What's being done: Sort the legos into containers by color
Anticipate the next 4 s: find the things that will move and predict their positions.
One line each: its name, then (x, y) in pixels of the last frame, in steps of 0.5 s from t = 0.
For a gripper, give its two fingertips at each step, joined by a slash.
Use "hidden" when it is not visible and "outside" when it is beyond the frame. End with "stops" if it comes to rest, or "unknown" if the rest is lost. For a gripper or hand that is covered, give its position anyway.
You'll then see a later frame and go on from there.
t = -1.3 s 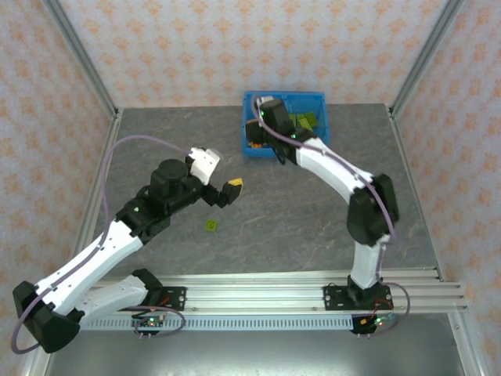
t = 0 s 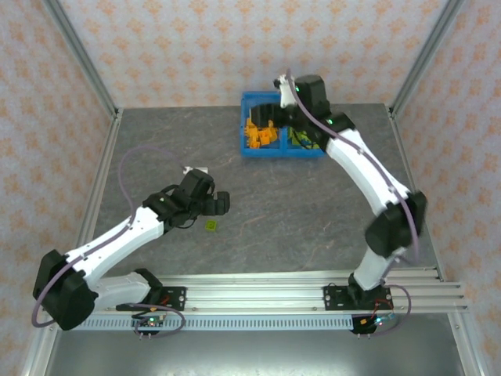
small green lego brick: (211, 225) (207, 227) (207, 224) (218, 206) hidden (299, 139) hidden (295, 137) (295, 137)
robot's left gripper: (195, 199)/(223, 199) (196, 223)/(220, 220) (200, 225)/(209, 225) (222, 184)/(230, 183) (287, 117)/(295, 117) (300, 111)/(317, 115) (282, 113)/(308, 122) (180, 165)/(212, 169) (140, 190)/(170, 185)
robot's right gripper: (252, 113)/(273, 109) (261, 224)/(276, 208) (260, 222)/(276, 207) (262, 216)/(280, 201) (305, 173)/(335, 171) (314, 173)/(344, 173) (335, 169)/(366, 177) (355, 176)/(381, 189) (345, 175)/(371, 184)

